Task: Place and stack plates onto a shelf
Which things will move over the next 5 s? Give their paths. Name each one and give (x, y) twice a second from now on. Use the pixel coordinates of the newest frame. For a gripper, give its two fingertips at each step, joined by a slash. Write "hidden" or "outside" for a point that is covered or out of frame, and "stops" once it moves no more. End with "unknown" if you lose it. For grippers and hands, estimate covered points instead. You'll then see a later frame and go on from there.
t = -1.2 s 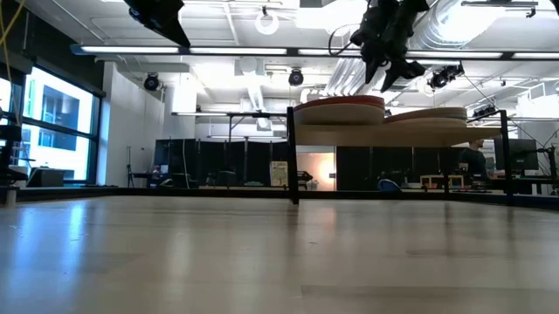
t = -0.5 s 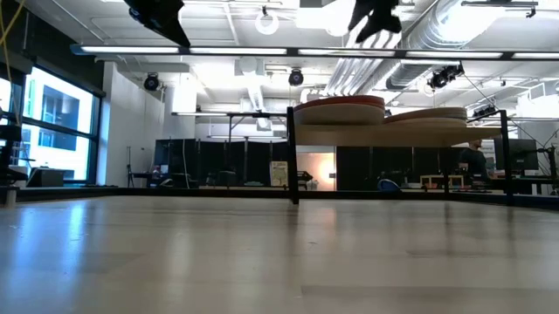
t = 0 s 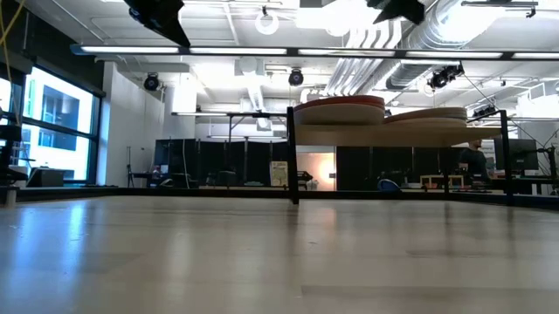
robot's left gripper: (185, 44)/(189, 46) (185, 44)/(189, 46) (192, 36)/(197, 35) (188, 47)/(193, 46) (166, 58)/(169, 54) (141, 51)/(138, 44) (119, 57)/(107, 48) (118, 63)/(105, 55) (118, 63)/(105, 55) (121, 57)/(108, 49) (121, 58)/(108, 50)
robot's right gripper: (366, 6)/(370, 20) (412, 10)/(408, 29) (431, 54)/(428, 68) (439, 65)/(434, 80) (440, 74)/(434, 88) (446, 74)/(437, 90) (449, 88)/(441, 105) (441, 100)/(438, 115) (446, 109)/(442, 123) (451, 104)/(446, 119) (463, 99)/(453, 116)

